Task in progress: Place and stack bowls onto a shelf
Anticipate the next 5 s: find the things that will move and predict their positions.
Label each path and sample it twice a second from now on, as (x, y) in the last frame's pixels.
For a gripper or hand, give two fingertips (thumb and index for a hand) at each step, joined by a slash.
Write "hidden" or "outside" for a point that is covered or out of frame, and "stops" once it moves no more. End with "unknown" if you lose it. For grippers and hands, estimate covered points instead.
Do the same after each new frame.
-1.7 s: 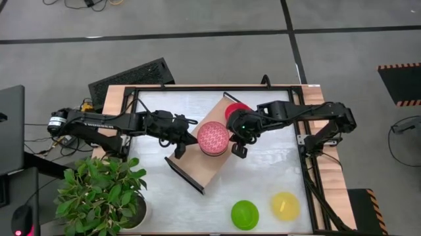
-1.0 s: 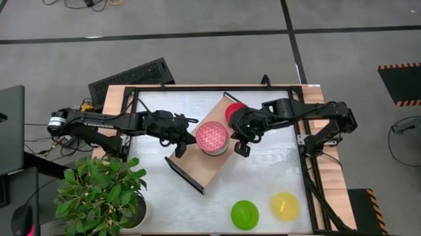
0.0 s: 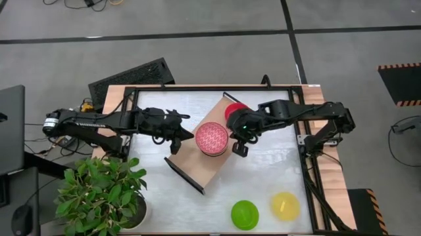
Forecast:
robot's left gripper: (194, 136)/(194, 136) (193, 134)/(193, 134) (193, 134)/(193, 134) (194, 132)/(194, 132) (196, 130)/(196, 130) (196, 128)/(196, 128) (196, 124)/(196, 124) (196, 124)/(196, 124) (193, 120)/(193, 120) (192, 130)/(192, 130) (196, 133)/(196, 133)
robot's right gripper: (230, 137)/(230, 136) (231, 135)/(231, 135) (228, 138)/(229, 138) (227, 140)/(227, 140) (227, 142)/(227, 141) (229, 133)/(229, 133) (224, 127)/(224, 127) (225, 133)/(225, 133) stops

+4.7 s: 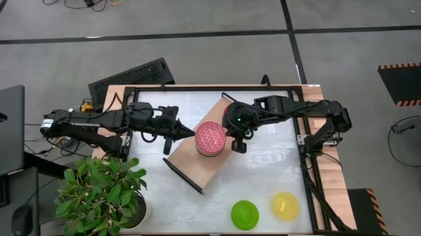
yellow translucent bowl: (285, 206) (285, 206) (285, 206) (285, 206) (285, 206) (285, 206) (285, 206) (285, 206) (285, 206) (280, 204) (274, 200)
robot's left gripper: (195, 133)/(195, 133) (195, 135)/(195, 135) (194, 136)/(194, 136) (194, 137)/(194, 137) (193, 135)/(193, 135) (186, 132)/(186, 132) (162, 126)/(161, 132) (161, 129)/(161, 136) stops
robot's right gripper: (226, 136)/(226, 136) (225, 134)/(225, 134) (225, 133)/(225, 133) (225, 133)/(225, 133) (225, 132)/(225, 131) (242, 132)/(242, 131) (267, 175)/(270, 165) (279, 196)/(282, 186) (283, 200)/(284, 190) (284, 197)/(285, 192) (277, 192)/(277, 192)

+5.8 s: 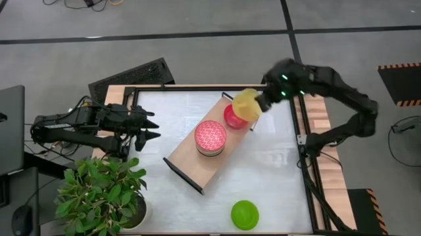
yellow translucent bowl: (248, 105) (239, 112) (240, 113) (240, 115) stops
green bowl: (245, 215) (245, 215) (245, 215) (245, 215) (245, 215) (245, 215) (245, 215) (246, 214) (252, 197) (251, 134) (247, 126)
robot's right gripper: (254, 100)/(255, 100) (244, 105)/(245, 105) (246, 107)/(247, 106) (244, 109)/(246, 107) (248, 113)/(252, 109) (254, 174)/(259, 167) (250, 199)/(253, 191) (250, 206)/(253, 199) (256, 198)/(256, 197) (260, 115)/(260, 114) (247, 98)/(247, 97)

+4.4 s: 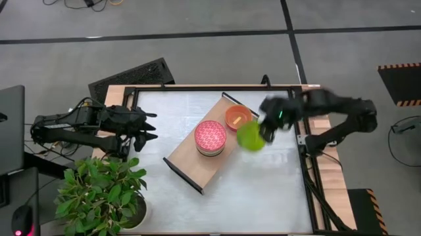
green bowl: (251, 136) (247, 128) (244, 120) (241, 116) stops
robot's left gripper: (155, 130)/(157, 137) (155, 130)/(157, 136) (155, 129)/(157, 135) (155, 129)/(158, 135) (141, 106)/(143, 113) (114, 94)/(115, 103) (127, 119)/(124, 128) (134, 129)/(129, 137) (124, 122)/(119, 130) (143, 134)/(140, 141) (156, 137)/(155, 144)
robot's right gripper: (257, 131)/(257, 130) (250, 97)/(250, 96) (245, 105)/(245, 105) (245, 106)/(246, 103) (255, 95)/(255, 89) (297, 95)/(296, 88) (278, 116)/(275, 111) (274, 136)/(270, 131) (301, 126)/(297, 119) (280, 137)/(277, 131) (274, 144)/(271, 137)

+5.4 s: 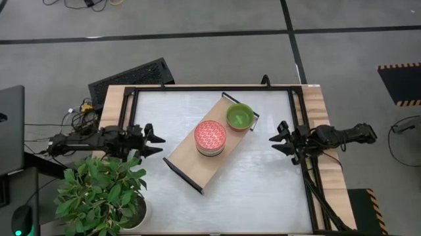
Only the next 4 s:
human hand: outside outside outside outside (3, 222)/(22, 214) (11, 218)/(28, 212) (13, 216)/(30, 211) stops

